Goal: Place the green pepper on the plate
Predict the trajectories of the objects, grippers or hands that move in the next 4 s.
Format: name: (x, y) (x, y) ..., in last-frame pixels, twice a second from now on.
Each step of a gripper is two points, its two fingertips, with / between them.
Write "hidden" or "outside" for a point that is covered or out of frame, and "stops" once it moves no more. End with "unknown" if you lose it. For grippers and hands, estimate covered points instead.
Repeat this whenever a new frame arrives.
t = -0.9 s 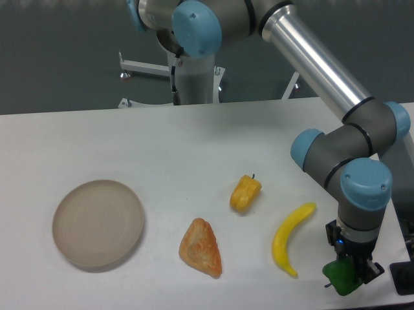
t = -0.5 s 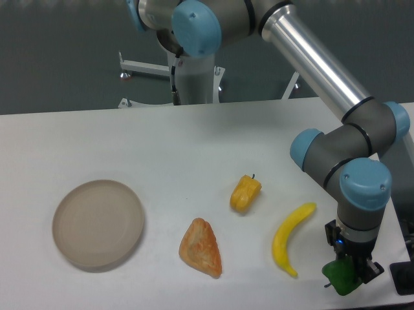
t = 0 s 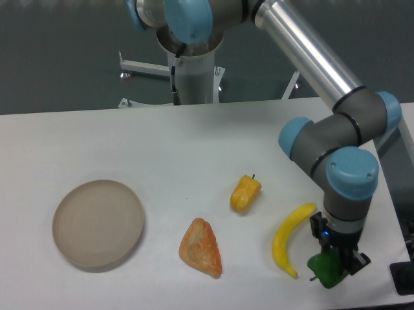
green pepper: (327, 268) (281, 247) (199, 224) (128, 227) (103, 220) (101, 218) stops
gripper: (340, 269)/(328, 256) (293, 246)/(280, 234) (212, 221)/(199, 211) (139, 223)/(124, 216) (113, 216)/(100, 209) (110, 214)/(97, 207) (108, 215)/(95, 207) (111, 215)/(94, 204) (117, 216)/(88, 198)

